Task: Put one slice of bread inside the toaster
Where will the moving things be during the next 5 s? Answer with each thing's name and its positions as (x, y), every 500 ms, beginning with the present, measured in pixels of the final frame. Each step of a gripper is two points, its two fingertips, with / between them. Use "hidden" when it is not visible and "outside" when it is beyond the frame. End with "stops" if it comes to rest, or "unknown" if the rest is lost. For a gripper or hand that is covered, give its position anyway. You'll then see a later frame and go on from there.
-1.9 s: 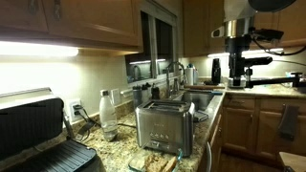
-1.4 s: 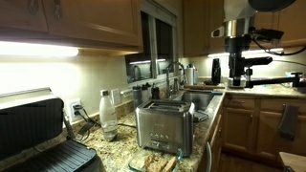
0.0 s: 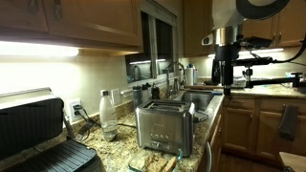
gripper: (224, 85)/(227, 93) (217, 92)/(219, 100) (214, 95)/(212, 104) (210, 103)/(204, 112) (210, 110)/(200, 120) (197, 118)/(180, 127) (188, 121)/(169, 129) (189, 123)/(169, 131) (187, 130)/(166, 138) (186, 131)/(164, 138) (185, 136)/(162, 142)

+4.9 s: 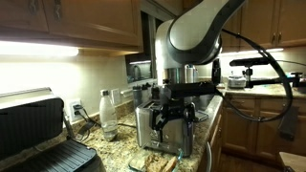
gripper: (185, 135)/(162, 141) (185, 143)/(160, 149) (183, 149)/(158, 154) (186, 154)/(159, 158) (190, 160)/(164, 164) (193, 162)/(166, 166) (190, 165)/(169, 167) (188, 165)/(169, 167) (188, 163)/(166, 166) (184, 159)/(159, 162) (184, 159)/(159, 162)

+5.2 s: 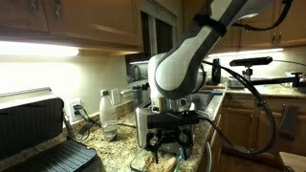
bread slice: (170, 166) (170, 166) (170, 166) (170, 166) (169, 166) (167, 166) (165, 166) (164, 165) (161, 161) (156, 154) (155, 153)
glass container: (156, 162) (156, 162) (156, 162) (156, 162) (155, 162) (152, 162) (150, 162) stops
stack of bread slices: (156, 163) (156, 163) (156, 163) (156, 163) (155, 163) (152, 163) (150, 163) stops
gripper: (184, 159)/(159, 162) (184, 159)/(159, 162) (184, 159)/(158, 163) (184, 161)/(158, 165) (177, 165)/(163, 167) (176, 164)/(161, 166) (171, 164)/(164, 165) (168, 162)/(163, 163) (163, 153)/(159, 154) (158, 144)/(154, 144) (157, 144)/(154, 145)

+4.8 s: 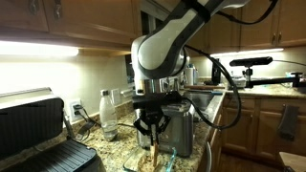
bread slice: (154, 153) (157, 153) (161, 146) (166, 137) (177, 124) (186, 111) (192, 104) (195, 95) (191, 85) (188, 83) (184, 85)
gripper: (157, 144)/(153, 144) (159, 144)/(156, 145) (162, 139)/(159, 140) (169, 128)/(166, 129) (180, 115)/(178, 116) (189, 101)/(187, 102) (194, 94)/(192, 96) (197, 85)/(196, 87) (192, 75)/(191, 76) (191, 74)/(190, 76) (184, 77)/(184, 78)

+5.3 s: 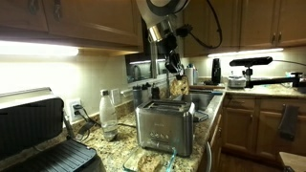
bread slice: (180, 86) (177, 90) (177, 93) (178, 94) (177, 95) (176, 94) (173, 94) (172, 94) (172, 94) (171, 94) (171, 98)
gripper: (181, 78)/(180, 79) (178, 81)/(178, 83) (178, 84)/(177, 86) (178, 86)/(178, 87) (177, 86)/(177, 87) (176, 86)/(175, 87) (173, 87)/(173, 88) stops

